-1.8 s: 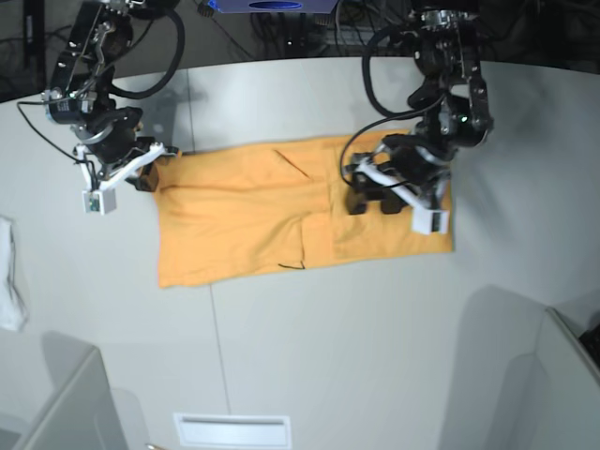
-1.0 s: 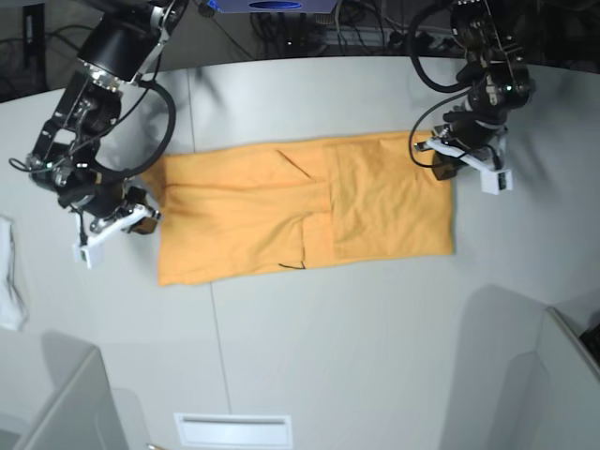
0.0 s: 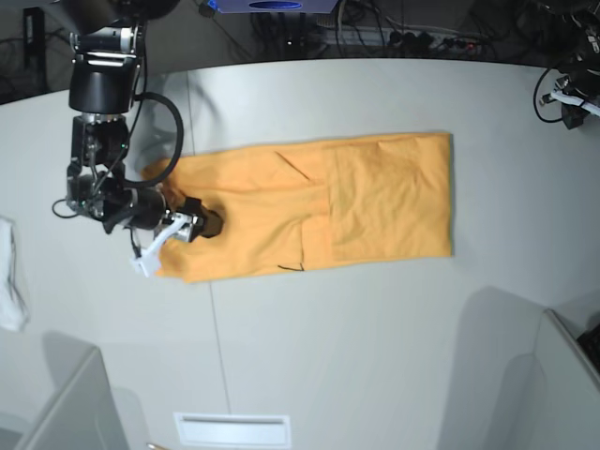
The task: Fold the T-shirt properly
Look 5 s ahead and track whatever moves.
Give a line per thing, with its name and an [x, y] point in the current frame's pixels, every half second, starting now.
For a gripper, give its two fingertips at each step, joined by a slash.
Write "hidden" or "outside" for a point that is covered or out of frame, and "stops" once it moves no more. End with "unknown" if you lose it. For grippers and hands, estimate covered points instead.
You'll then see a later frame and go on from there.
orange T-shirt: [306, 206] [307, 206] [322, 204] [350, 205] [349, 212] [346, 217] [346, 217] [347, 217] [348, 217] stops
robot's left gripper: [566, 128]/[566, 128] [506, 161]/[506, 161] [445, 182]/[445, 182] [431, 178]/[431, 178] [405, 176]/[405, 176] [515, 132]/[515, 132] [515, 132]/[515, 132] [516, 132]/[516, 132] [516, 134]/[516, 134] [521, 134]/[521, 134] [535, 131]/[535, 131]
robot's right gripper: [214, 228]/[190, 220] [202, 228]/[201, 227] [229, 242]/[227, 241] [317, 229]/[315, 229] [381, 240]/[379, 240] [365, 239]/[362, 240] [373, 229]/[371, 230] [395, 215]/[361, 224] [468, 204]/[440, 228] [361, 275]/[361, 275] [303, 225]/[302, 225]

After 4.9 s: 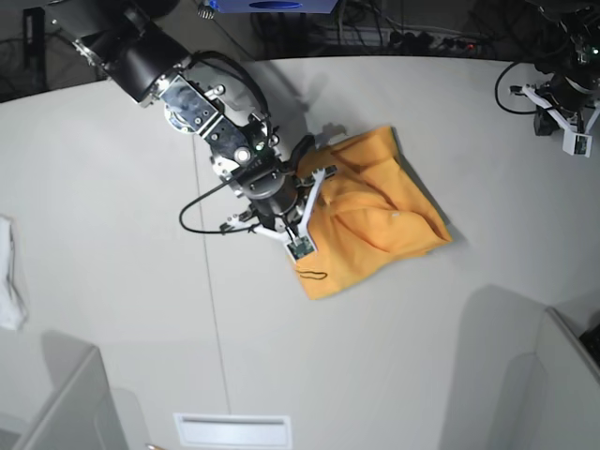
orange T-shirt: [352, 215] [352, 215] [352, 215] [352, 215] [352, 215] [357, 213] [355, 202] [334, 179] [310, 150] [302, 192] [302, 193]
robot's left gripper: [536, 132]/[536, 132] [535, 132]/[535, 132] [533, 142]/[533, 142] [475, 166]/[466, 167] [435, 181]/[407, 196] [410, 192]/[384, 209] [408, 189]/[405, 189] [384, 191]/[381, 188] [349, 201]/[349, 197] [319, 235]/[320, 230] [313, 241]/[313, 237]
robot's right gripper: [301, 237]/[301, 237] [365, 173]/[365, 173] [357, 195]/[357, 195] [258, 196]/[258, 196] [223, 183]/[223, 183] [225, 179]/[225, 179] [190, 183]/[190, 183] [126, 178]/[125, 178] [93, 147]/[93, 147] [107, 141]/[107, 141] [106, 143]/[106, 143]

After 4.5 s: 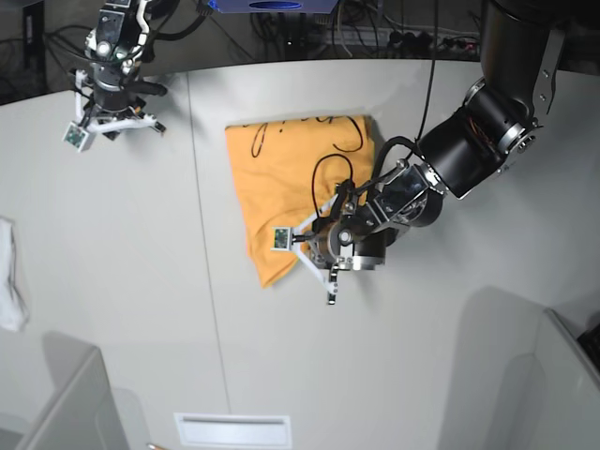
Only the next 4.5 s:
robot's left gripper: [319, 235]/[320, 230] [313, 241]/[313, 237] [297, 293]/[298, 249] [384, 317]/[373, 292] [406, 163]/[406, 162] [454, 102]/[454, 102] [463, 23]/[463, 23] outside outside outside
robot's right gripper: [107, 141]/[107, 141] [106, 143]/[106, 143] [108, 146]/[108, 146] [119, 151]/[119, 151] [90, 141]/[90, 141] [109, 73]/[109, 73] outside outside [209, 12]/[209, 12] [207, 13]/[207, 13]

